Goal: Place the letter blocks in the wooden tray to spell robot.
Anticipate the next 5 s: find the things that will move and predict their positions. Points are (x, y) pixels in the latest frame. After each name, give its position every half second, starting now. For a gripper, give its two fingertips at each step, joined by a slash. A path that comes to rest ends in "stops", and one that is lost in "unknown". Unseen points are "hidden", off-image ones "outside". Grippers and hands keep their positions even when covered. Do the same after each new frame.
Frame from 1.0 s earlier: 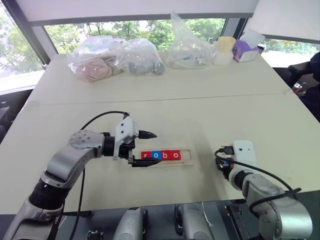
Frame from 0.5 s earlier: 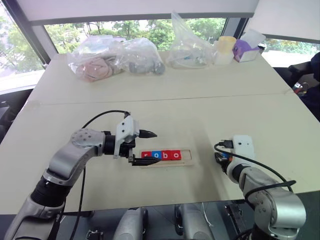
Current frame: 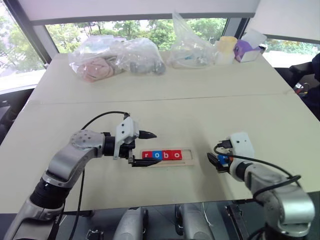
blue letter t block: (224, 160) (224, 160) (224, 160) (223, 159) (210, 156) (192, 153) (191, 153) stops
left gripper: (162, 160)/(157, 136) (160, 159)/(156, 135) (157, 159)/(153, 135) (154, 160)/(150, 136) (152, 161)/(147, 137) (150, 161)/(145, 137) (150, 161)/(144, 137) (150, 160)/(145, 136) stops
right gripper: (207, 152)/(234, 147) (218, 159)/(227, 140) (226, 168)/(224, 145) (223, 167)/(220, 151) (208, 162)/(206, 151) (191, 159)/(188, 148) (190, 159)/(188, 148) (188, 158)/(186, 147) (187, 160)/(185, 148) (188, 165)/(185, 145) (188, 156)/(189, 134)

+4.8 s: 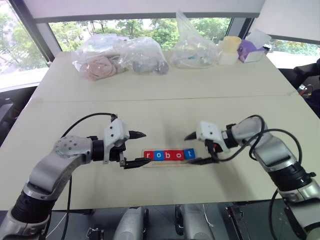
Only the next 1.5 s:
right gripper: (186, 162)/(184, 140) (191, 147)/(195, 127) stops

